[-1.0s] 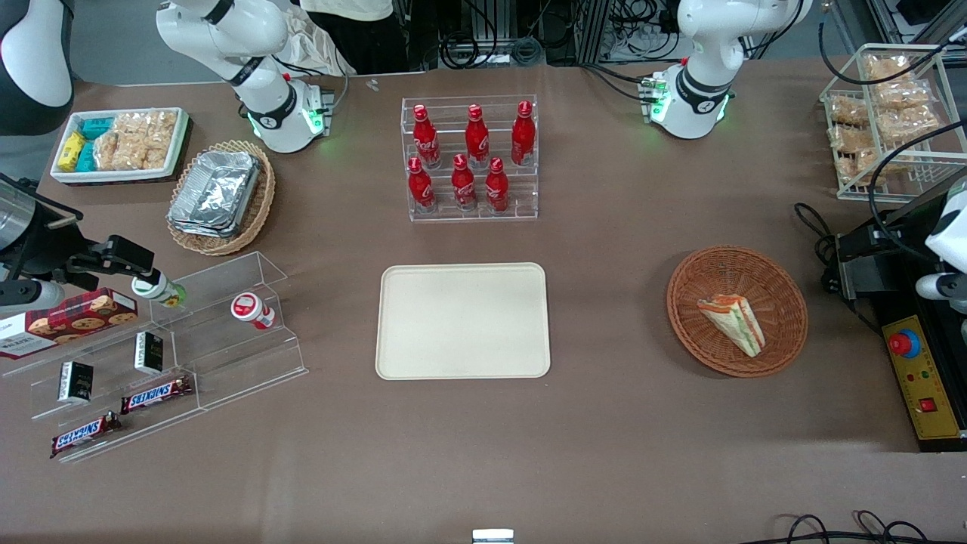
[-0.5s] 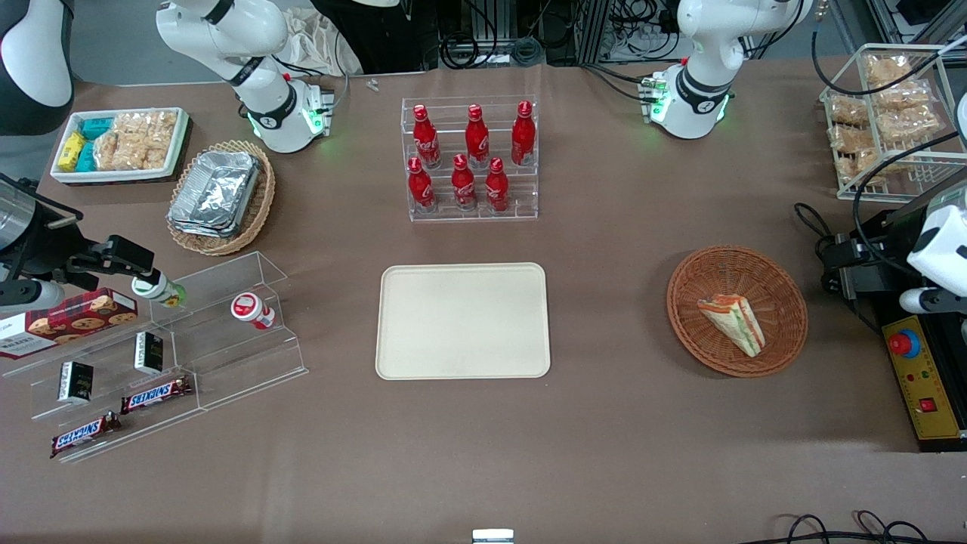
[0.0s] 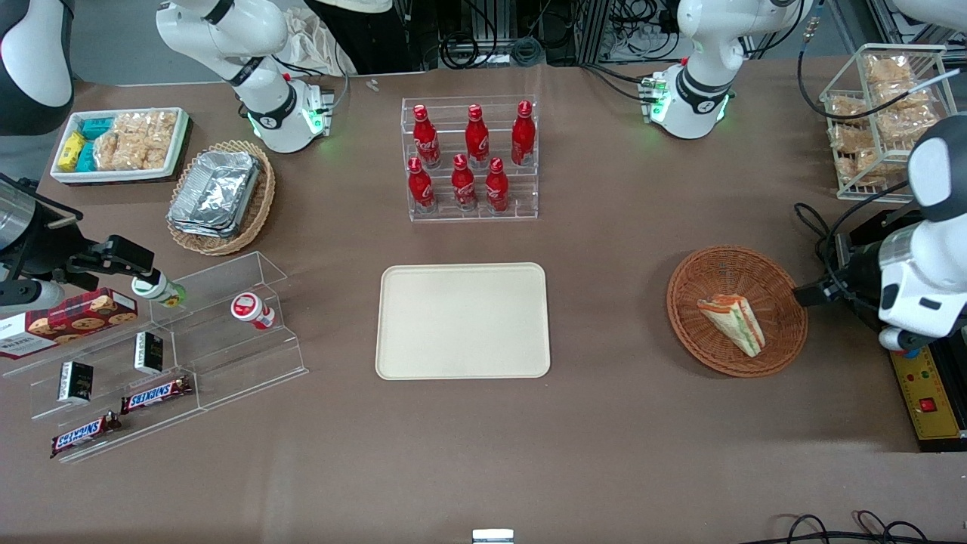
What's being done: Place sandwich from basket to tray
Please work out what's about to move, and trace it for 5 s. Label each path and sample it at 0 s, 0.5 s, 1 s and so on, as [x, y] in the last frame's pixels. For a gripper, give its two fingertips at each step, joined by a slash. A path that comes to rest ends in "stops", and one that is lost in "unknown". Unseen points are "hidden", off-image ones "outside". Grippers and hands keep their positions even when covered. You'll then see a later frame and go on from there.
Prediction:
wrapped triangular sandwich: [734, 322] [734, 322] [734, 322] [734, 322] [734, 322] [737, 323] [740, 324] [748, 323] [780, 290] [692, 284] [597, 313]
gripper: [798, 298]/[844, 275] [769, 321]/[802, 291] [745, 330]/[774, 299] [735, 323]/[767, 295] [730, 326]/[760, 298] [724, 340]/[748, 308] [726, 334]/[735, 322] [748, 327]/[752, 321] [780, 293]/[786, 287] [692, 282]/[699, 276] [585, 328]/[592, 325]

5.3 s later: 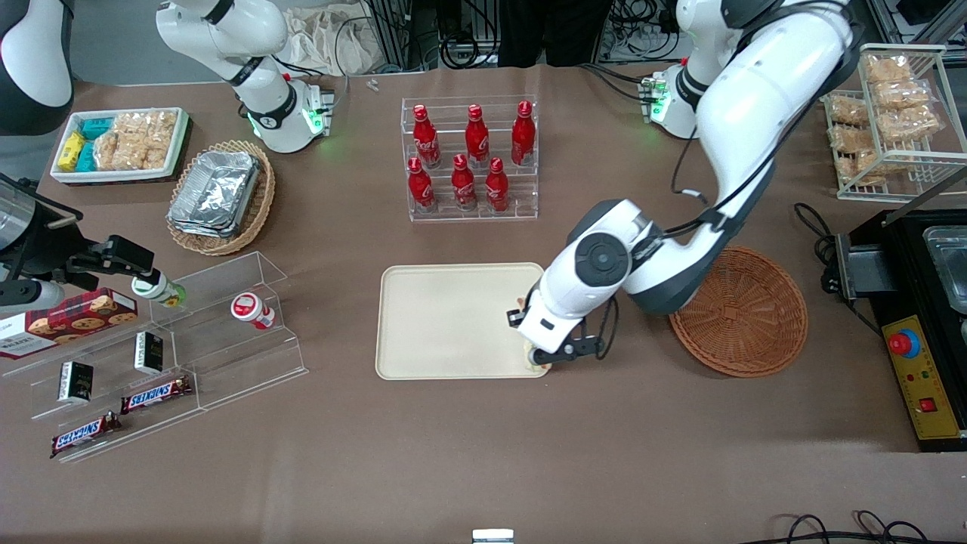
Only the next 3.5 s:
wrapped triangular sandwich: [538, 332] [530, 328] [525, 327] [519, 326] stops
gripper: [529, 329]/[536, 327] [519, 329]/[526, 328] [507, 320]/[514, 319] [509, 319]/[518, 318] [501, 323]/[535, 318] [541, 320]/[583, 308] [638, 331]/[684, 313] [739, 300]/[791, 291]

